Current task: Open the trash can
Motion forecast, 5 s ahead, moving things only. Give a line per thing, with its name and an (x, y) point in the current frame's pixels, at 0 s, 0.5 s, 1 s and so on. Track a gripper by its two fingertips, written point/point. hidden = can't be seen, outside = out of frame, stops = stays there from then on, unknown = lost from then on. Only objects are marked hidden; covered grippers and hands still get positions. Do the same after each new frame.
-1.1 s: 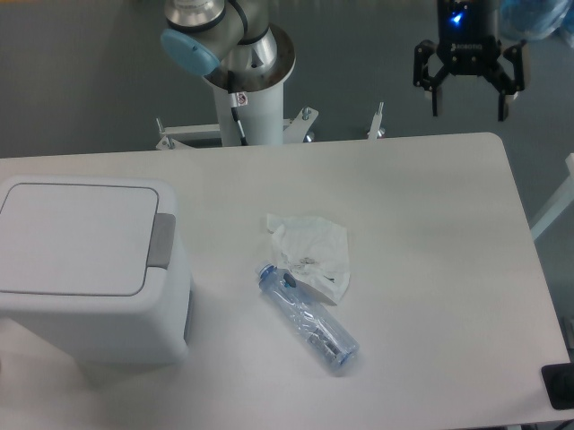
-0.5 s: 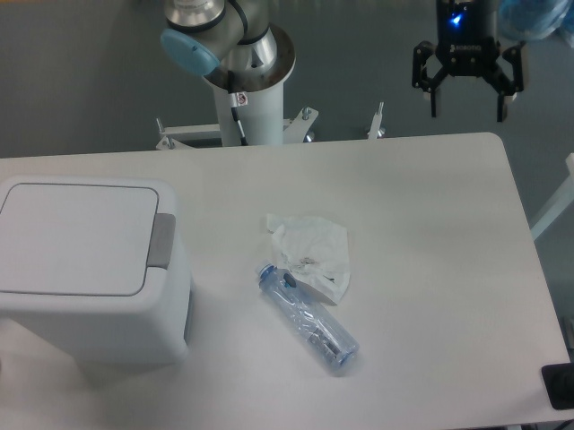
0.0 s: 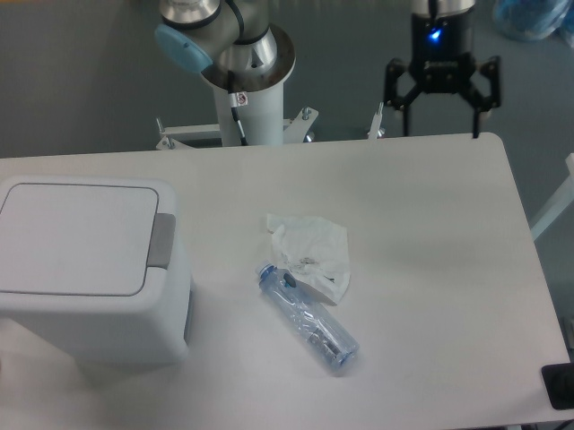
gripper: (481, 132)/(416, 131) (414, 159)/(350, 159) (350, 183)/(284, 184) (280, 225)/(213, 218) (242, 250)/(171, 242) (235, 261)/(165, 253) stops

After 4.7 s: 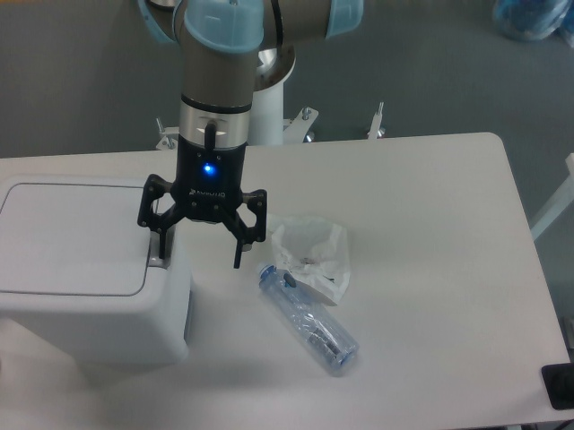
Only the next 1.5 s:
white trash can lid: (75, 239) (75, 236) (34, 223) (11, 215)
gripper: (235, 263)/(166, 255) (235, 265)/(167, 257) (235, 265)/(167, 257) (233, 248)/(161, 239)

